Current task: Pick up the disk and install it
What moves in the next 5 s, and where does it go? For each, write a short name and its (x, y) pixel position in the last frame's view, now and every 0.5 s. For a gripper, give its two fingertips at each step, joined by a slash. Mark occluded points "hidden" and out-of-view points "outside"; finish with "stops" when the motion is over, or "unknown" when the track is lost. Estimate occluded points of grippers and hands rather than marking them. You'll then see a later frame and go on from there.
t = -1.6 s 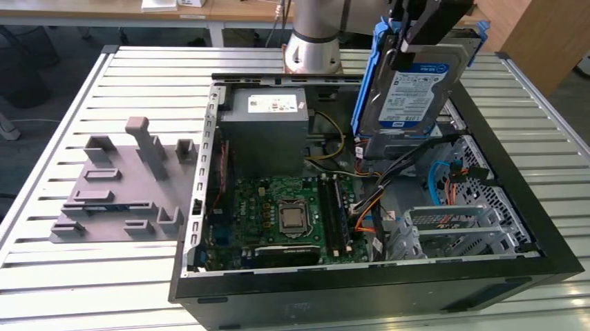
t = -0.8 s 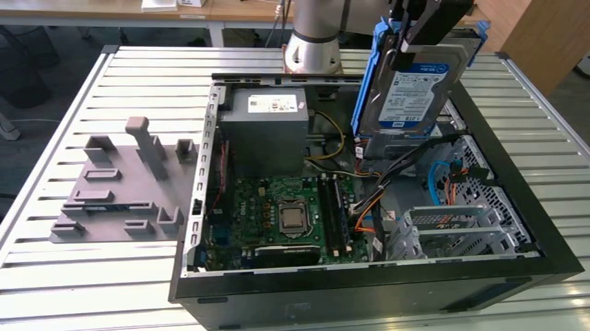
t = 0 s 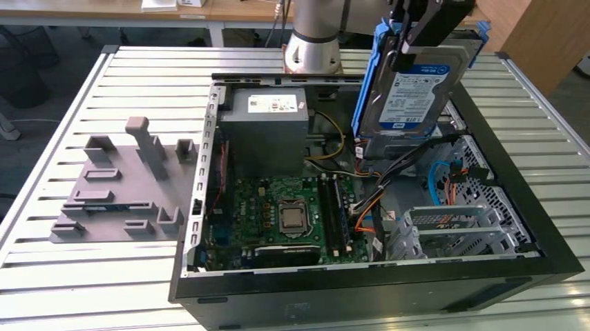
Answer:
hard disk in blue caddy: (415, 83) (417, 88) (419, 94) (419, 96) (419, 98) (420, 103) (423, 108) (425, 113) (427, 120) (434, 134) (434, 134)
gripper: (389, 55)/(396, 69) (391, 59)/(398, 74) (394, 64)/(400, 79) (395, 68)/(402, 84) (392, 69)/(399, 85) (393, 73)/(400, 90) (396, 79)/(403, 96) (398, 84)/(405, 102) (400, 89)/(407, 107) (406, 105)/(414, 125) (406, 105)/(415, 125)

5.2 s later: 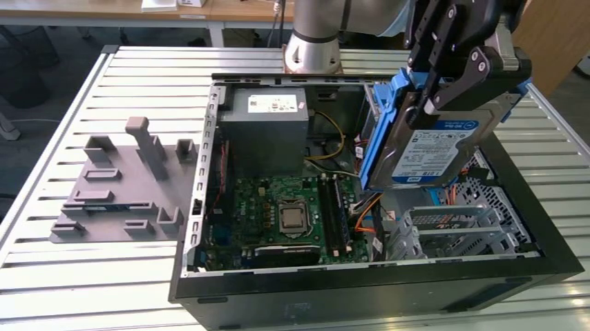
hard disk in blue caddy: (434, 134) (435, 135) (436, 136) (440, 138) (443, 141) (447, 145) (452, 151) (458, 153) (463, 155) (465, 159) (470, 161)
gripper: (406, 105)/(415, 125) (406, 105)/(415, 126) (407, 107)/(415, 127) (409, 111)/(418, 132) (415, 112)/(424, 133) (419, 115)/(428, 136) (422, 121)/(432, 143) (429, 123)/(439, 145) (434, 126)/(445, 149) (437, 131)/(448, 153) (442, 132)/(453, 154)

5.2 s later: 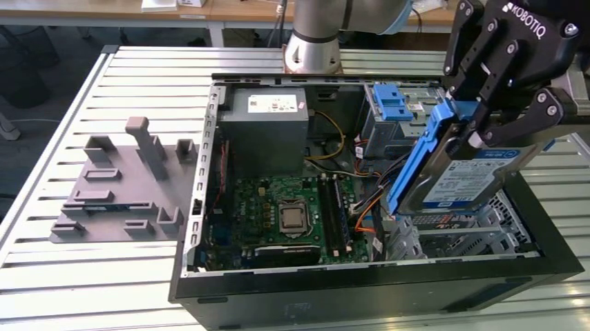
hard disk in blue caddy: (473, 161) (474, 164) (476, 165) (480, 165) (482, 167) (484, 168) (486, 169) (490, 170) (493, 170) stops
gripper: (444, 132)/(455, 155) (444, 135)/(455, 158) (447, 137)/(458, 160) (452, 138)/(464, 161) (455, 139)/(467, 162) (457, 141)/(468, 163) (458, 141)/(470, 164) (463, 142)/(475, 165) (467, 143)/(479, 165) (470, 144)/(482, 166) (471, 145)/(483, 168)

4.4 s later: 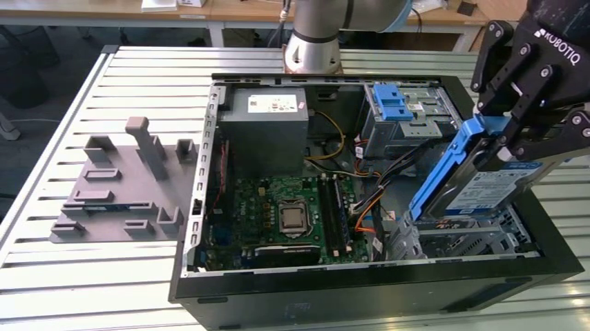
hard disk in blue caddy: (496, 171) (497, 172) (497, 173) (497, 174) (495, 176) (493, 179) (490, 181) (488, 183) (485, 186) (482, 188) (478, 191)
gripper: (470, 144)/(482, 166) (471, 145)/(483, 167) (472, 146)/(484, 169) (472, 148)/(484, 170) (471, 150)/(482, 172) (469, 152)/(481, 174) (467, 155)/(478, 177) (465, 158)/(475, 180) (463, 160)/(473, 182) (461, 164)/(471, 185) (458, 167)/(468, 188)

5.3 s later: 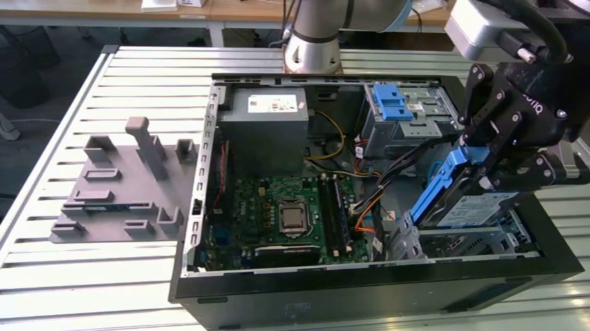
hard disk in blue caddy: (477, 192) (473, 195) (470, 198) (462, 207) (454, 217) (446, 226) (439, 234) stops
gripper: (457, 169)/(467, 190) (455, 172)/(464, 193) (452, 175)/(462, 196) (449, 174)/(461, 202) (447, 177)/(458, 205) (447, 189)/(452, 200) (447, 196)/(448, 197) (446, 198)/(446, 199) (445, 200)/(445, 200) (443, 201)/(444, 202) (449, 201)/(449, 202)

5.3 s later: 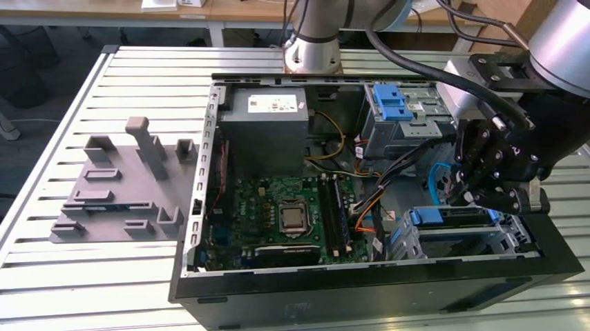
gripper: (453, 201)/(453, 202) (462, 201)/(462, 201) (467, 200)/(468, 201) (473, 200)/(474, 200) (478, 199)/(478, 199) (479, 197)/(479, 197) (479, 192)/(479, 192) (478, 188)/(478, 188) (479, 186)/(480, 187) stops

